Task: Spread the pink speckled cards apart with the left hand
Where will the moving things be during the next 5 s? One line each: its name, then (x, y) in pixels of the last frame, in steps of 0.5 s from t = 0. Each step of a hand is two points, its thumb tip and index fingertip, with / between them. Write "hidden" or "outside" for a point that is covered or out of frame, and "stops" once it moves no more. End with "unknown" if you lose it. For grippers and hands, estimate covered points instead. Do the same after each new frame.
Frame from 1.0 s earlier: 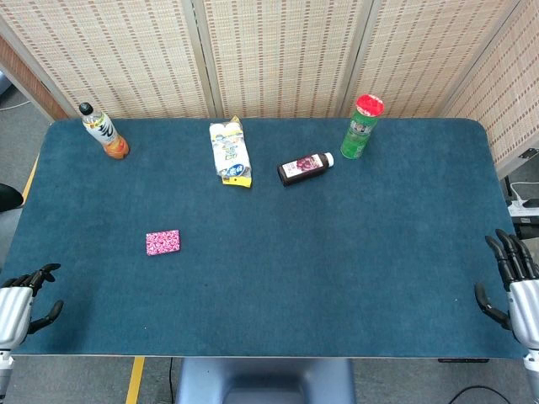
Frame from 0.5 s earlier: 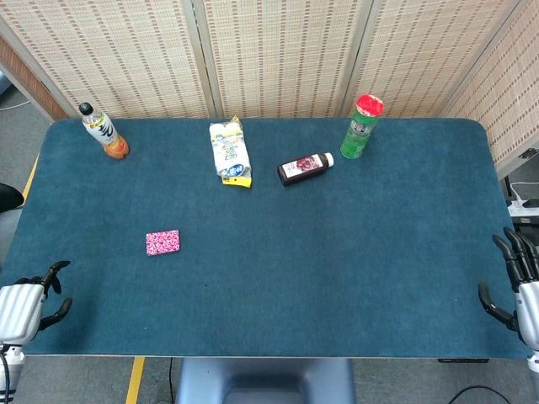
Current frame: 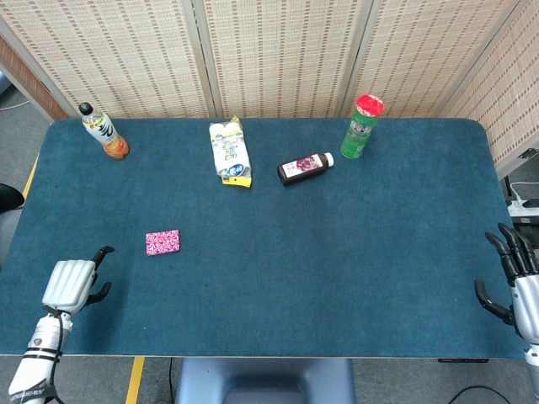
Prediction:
pink speckled card: (163, 242) (163, 242) (163, 242) (163, 242) (163, 242) (163, 242) (163, 242) (153, 246) (129, 254) (113, 262) (115, 262)
left robot hand: (109, 283)/(114, 249) (157, 267)/(156, 231) (163, 258)/(160, 227) (164, 255)/(160, 228) (165, 251)/(162, 226) (165, 248)/(163, 227) (163, 248)/(162, 228) (153, 253)/(152, 233) (129, 261)/(127, 242) (115, 270)/(113, 249) (125, 272)/(124, 245)

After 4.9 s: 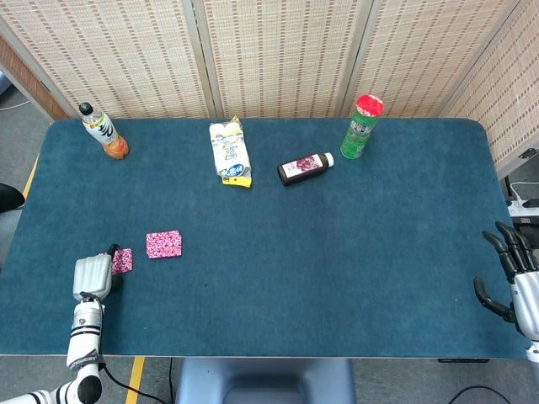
pink speckled card: (164, 245) (164, 245) (164, 245) (165, 244) (166, 243) (166, 243) (165, 244) (164, 245) (147, 258) (122, 281) (113, 292)
left robot hand: (120, 274)/(118, 247) (147, 264)/(147, 237) (164, 256)/(164, 230) (166, 252)/(167, 228) (167, 249)/(168, 228) (168, 249)/(168, 230) (167, 248)/(168, 231) (165, 249)/(166, 233) (148, 265)/(149, 245) (123, 288)/(124, 268) (114, 300)/(114, 279)

